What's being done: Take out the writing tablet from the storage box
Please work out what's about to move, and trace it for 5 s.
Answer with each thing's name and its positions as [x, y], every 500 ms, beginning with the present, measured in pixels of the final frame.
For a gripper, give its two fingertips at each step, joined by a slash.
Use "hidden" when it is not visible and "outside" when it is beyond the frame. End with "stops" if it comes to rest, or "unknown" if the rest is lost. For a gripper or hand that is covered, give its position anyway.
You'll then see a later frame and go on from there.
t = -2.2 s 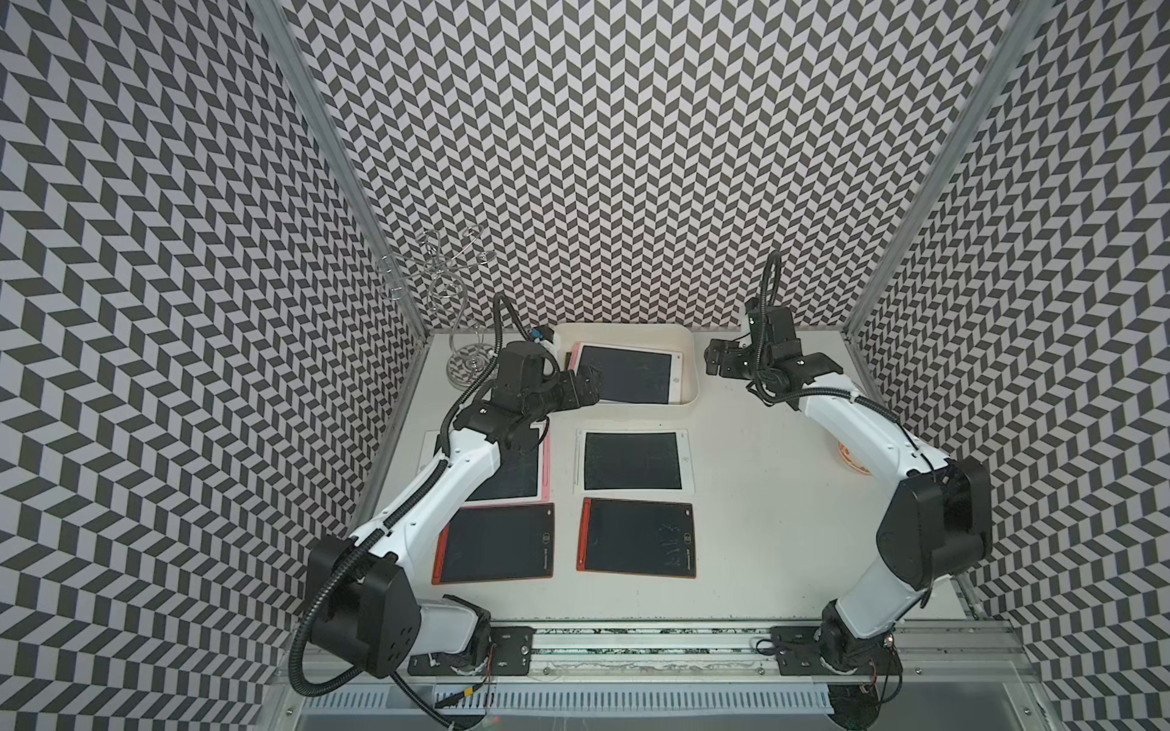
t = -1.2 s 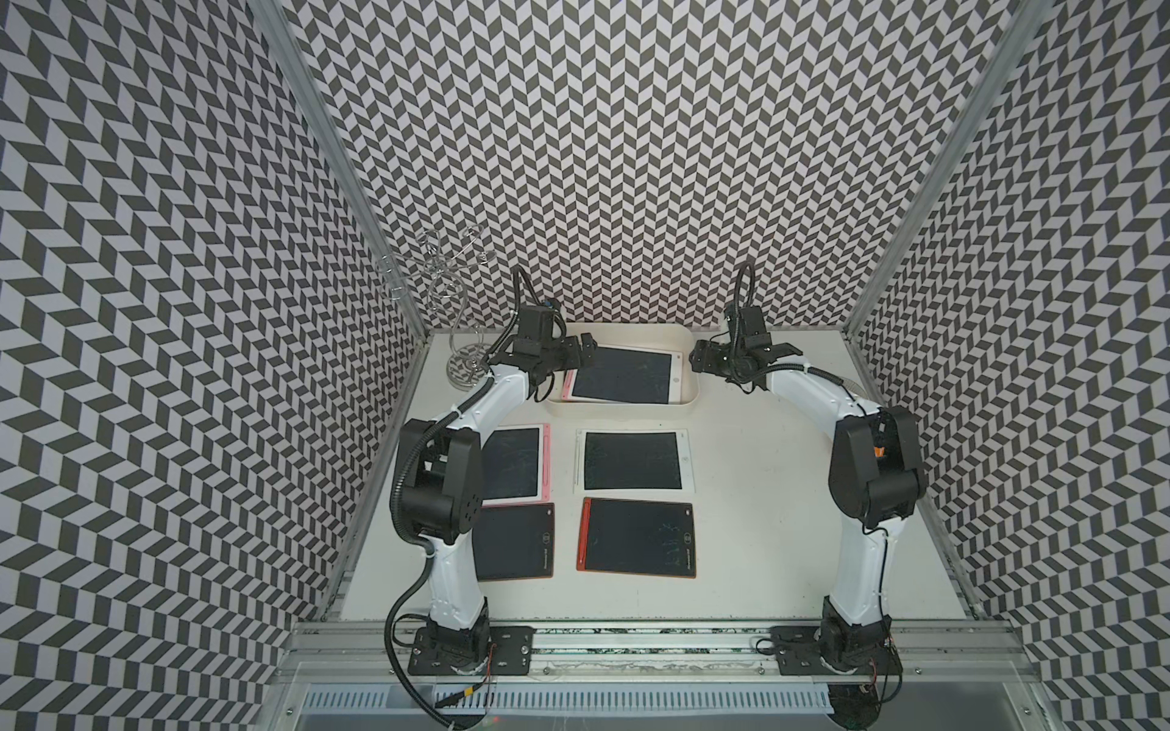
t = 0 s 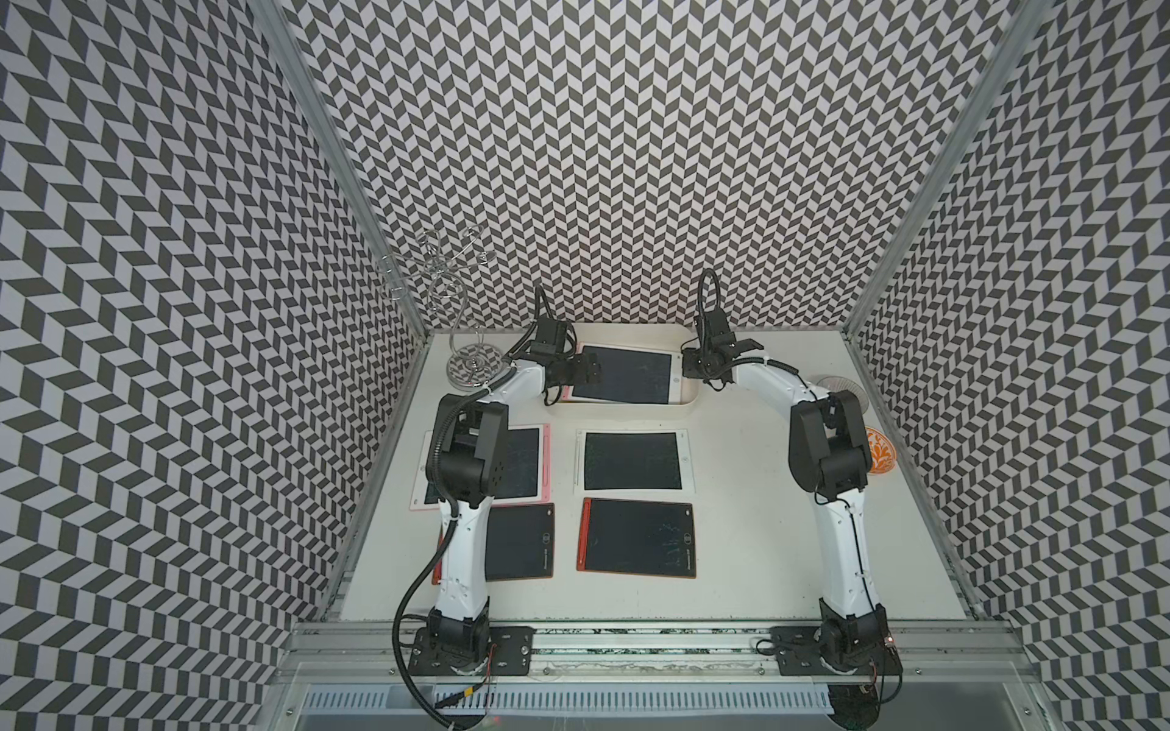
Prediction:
robot's left gripper: [565, 373]/[601, 370] [564, 368]/[599, 365] [565, 375]/[599, 371] [570, 373]/[603, 366] [572, 374]/[606, 368] [563, 372]/[598, 368] [570, 376]/[604, 370] [584, 370]/[618, 363] [586, 360]/[620, 352] [589, 353]/[622, 343] [605, 357]/[633, 342]

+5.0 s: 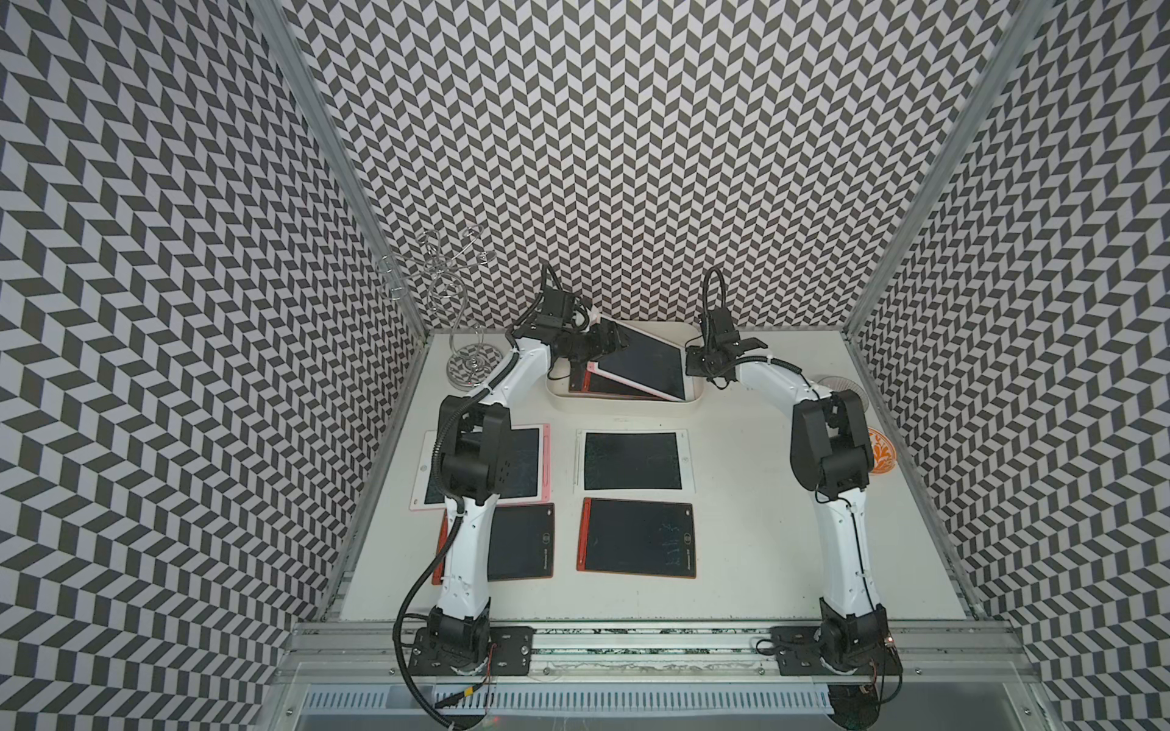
pink and white writing tablet: [642, 360] [637, 359] [638, 356] [635, 354] [630, 352] [626, 351] [627, 324] [668, 320] [696, 335] [721, 350] [746, 366]
robot's left gripper: [605, 357]/[633, 343] [595, 351]/[615, 341] [598, 349]/[604, 346] [600, 342]/[601, 342] [597, 340]/[598, 340] [593, 337]/[594, 337] [588, 315]/[588, 314] [623, 314]/[624, 314] [675, 339]/[676, 338] [699, 342]/[700, 341] [709, 362]/[710, 361]
robot's right gripper: [696, 364]/[698, 364] [694, 364]/[696, 364] [694, 364]/[696, 364] [692, 364]/[694, 364] [681, 367]/[683, 367] [668, 363]/[696, 364] [705, 314]/[741, 321] [772, 311]/[806, 325] [784, 334]/[816, 350] stops

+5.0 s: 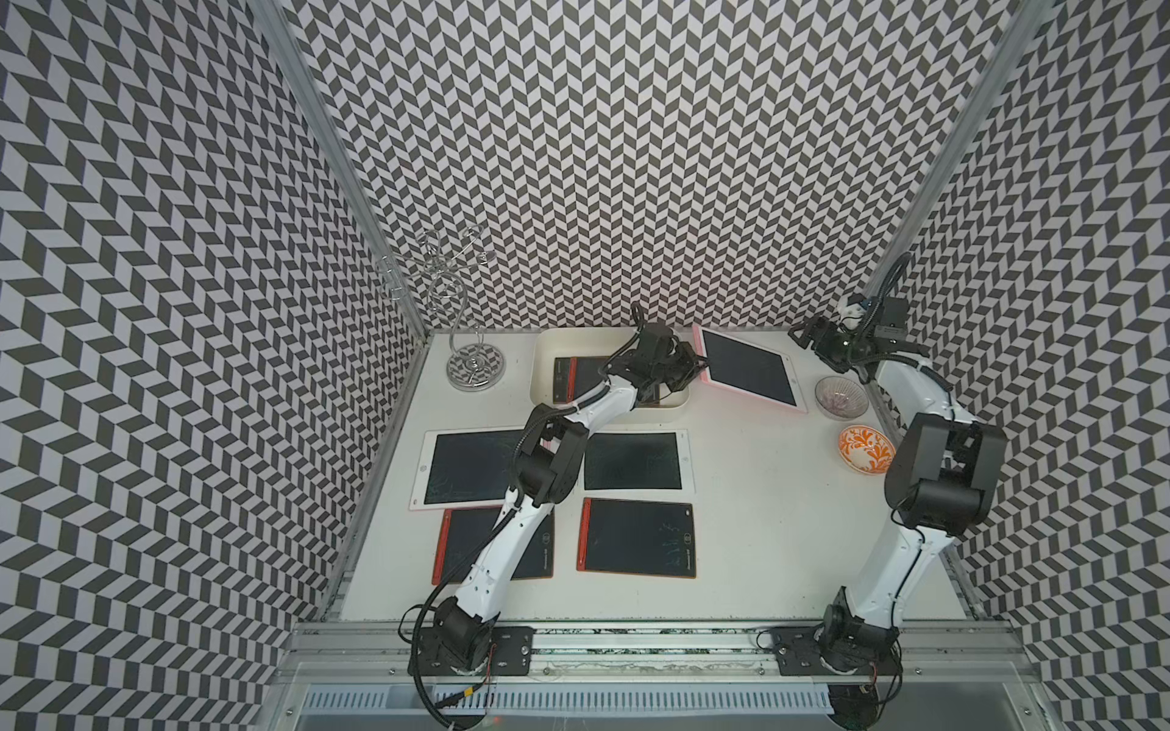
robot's left gripper: [710, 362]/[710, 361] [706, 368]/[715, 358] [705, 365]/[718, 353] [702, 367]/[726, 347] [699, 368]/[727, 348] [697, 366]/[727, 348] [692, 350]/[726, 335] [662, 346]/[699, 335] [590, 358]/[627, 344] [553, 362]/[590, 349] [555, 377]/[591, 365]
robot's right gripper: [792, 332]/[817, 350] [791, 330]/[814, 348] [790, 331]/[813, 350] [789, 332]/[811, 351] [789, 334]/[810, 353] [788, 333]/[810, 351] [777, 336]/[800, 353] [730, 342]/[757, 355] [679, 341]/[710, 347] [648, 361]/[681, 363] [652, 355]/[683, 357]

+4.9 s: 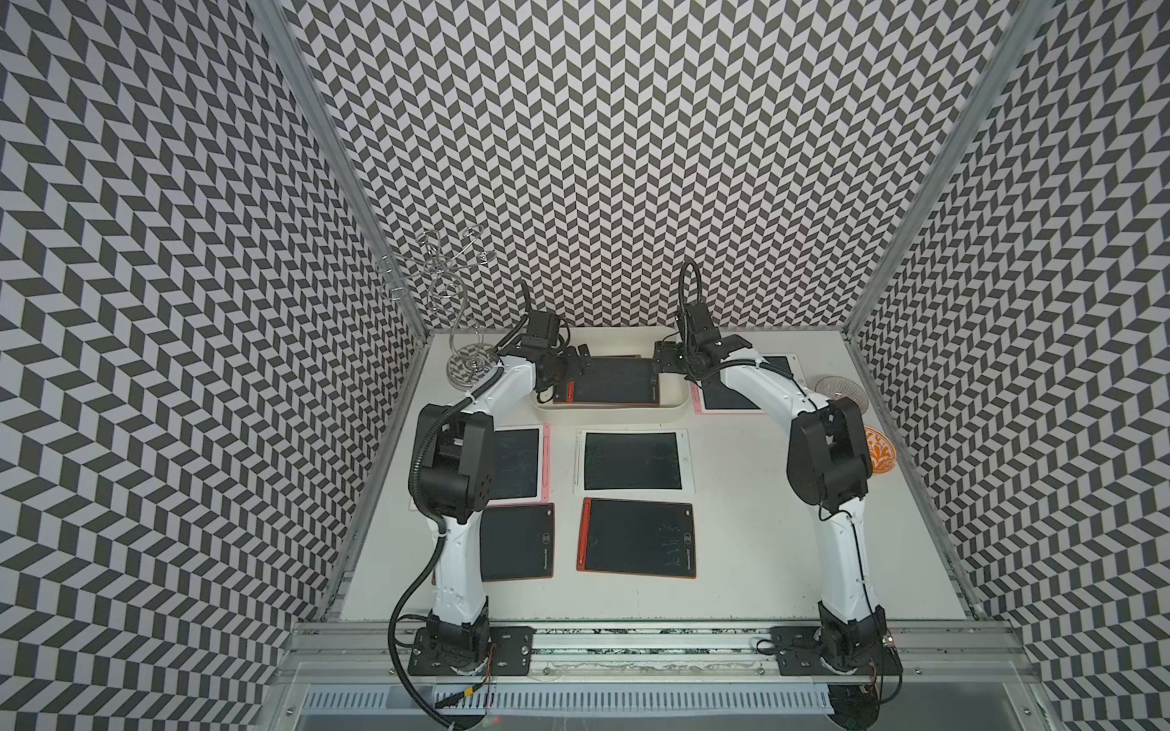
red writing tablet: [612, 380] [612, 380] [612, 380] [612, 380] [612, 380] [609, 376] [598, 377] [591, 378] stops
robot's left gripper: [556, 376]/[591, 364] [544, 375]/[581, 365] [528, 374]/[563, 365] [524, 382]/[547, 376] [532, 385]/[537, 384] [536, 387]/[536, 387] stops
robot's right gripper: [655, 358]/[687, 359] [636, 353]/[667, 355] [633, 366]/[665, 370] [633, 372]/[665, 377] [632, 377]/[665, 382] [627, 376]/[658, 382] [614, 377]/[640, 382] [608, 378]/[631, 383] [608, 375]/[629, 380] [607, 367]/[626, 373] [595, 366]/[610, 375]

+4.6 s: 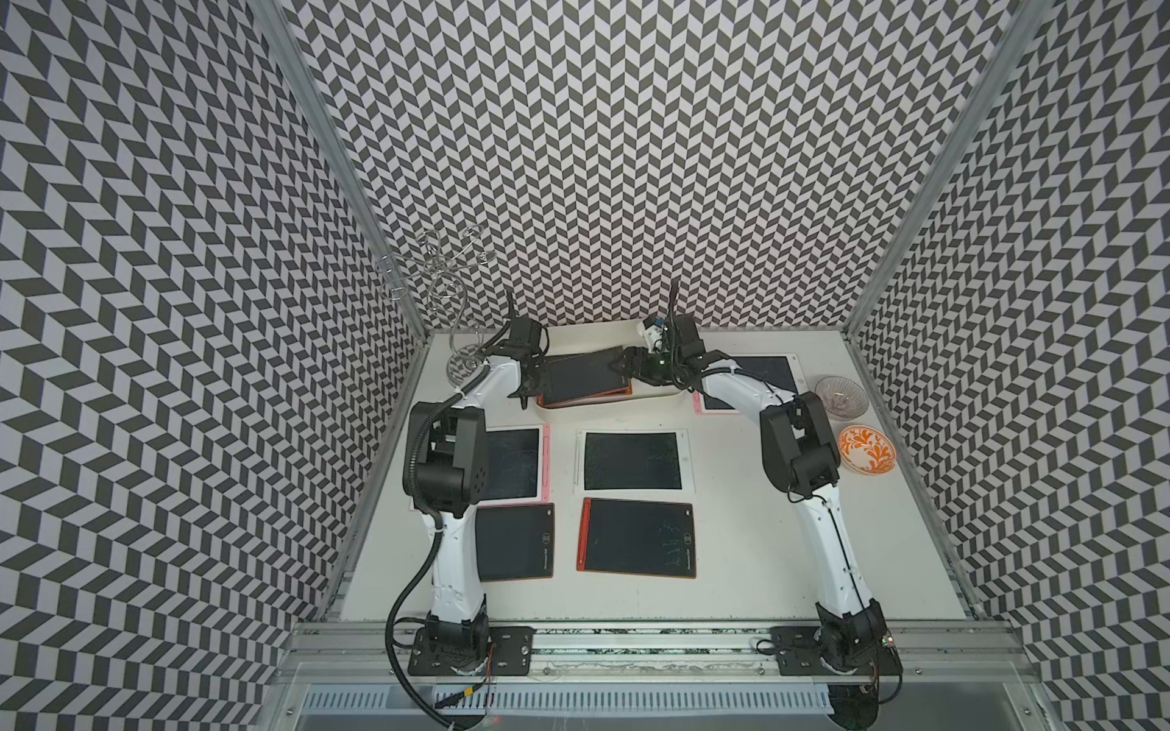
red writing tablet: [585, 375] [588, 372] [592, 370] [594, 369] [597, 368] [610, 356] [654, 356] [698, 380] [733, 405] [746, 412] [765, 417]
robot's right gripper: [607, 366]/[626, 372] [595, 366]/[610, 374] [605, 363]/[621, 371] [617, 367]/[623, 370] [626, 365]/[628, 366] [641, 357]/[642, 358] [689, 355]/[690, 356] [738, 380]/[739, 381] [775, 412]/[775, 413] [789, 420]/[790, 421] [807, 421]/[808, 423]

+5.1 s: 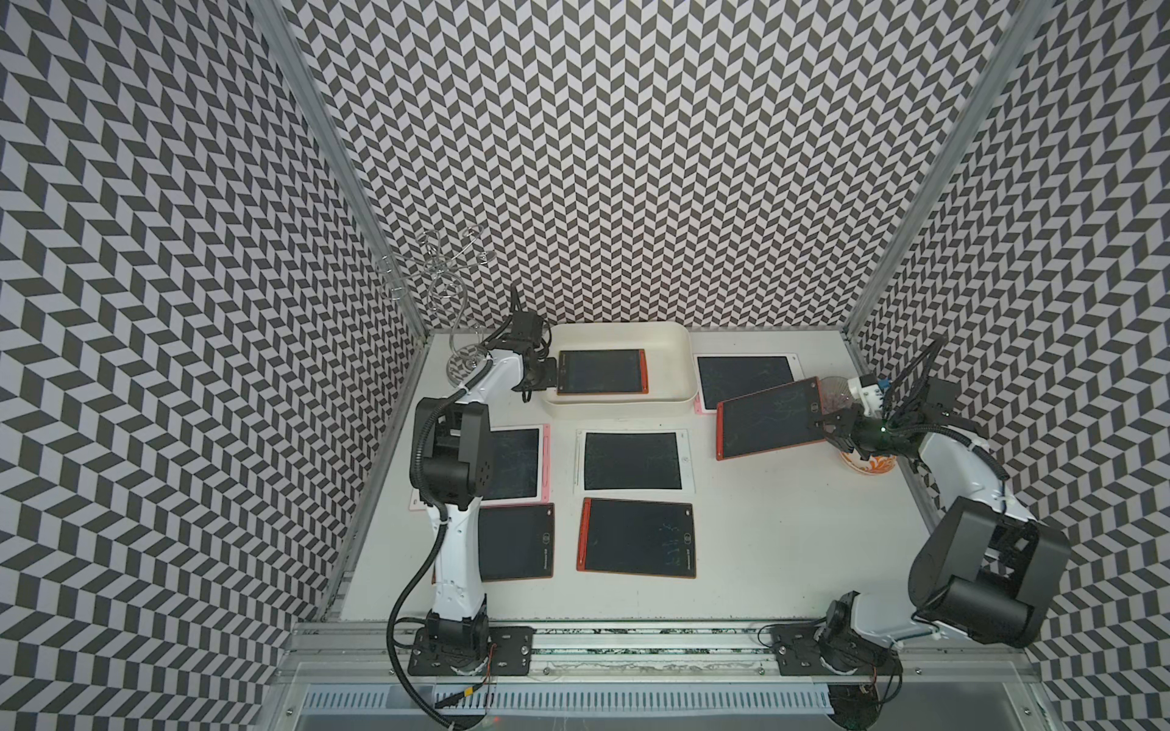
red writing tablet: [770, 418] [764, 431] [751, 438] [746, 446] stops
robot's left gripper: [543, 381]/[543, 381] [544, 381]/[544, 381] [545, 381]/[545, 381] [545, 380]/[546, 380] [538, 383]/[552, 382] [525, 366]/[564, 360] [554, 361]/[592, 355] [560, 367]/[596, 362] [557, 371]/[593, 367] [550, 373]/[586, 370] [547, 371]/[583, 370]
robot's right gripper: [806, 423]/[808, 425] [800, 437]/[801, 439] [794, 438]/[803, 446] [799, 441]/[808, 449] [752, 425]/[786, 439] [709, 378]/[749, 388] [674, 355]/[707, 360] [673, 364]/[700, 366] [685, 368]/[690, 368] stops

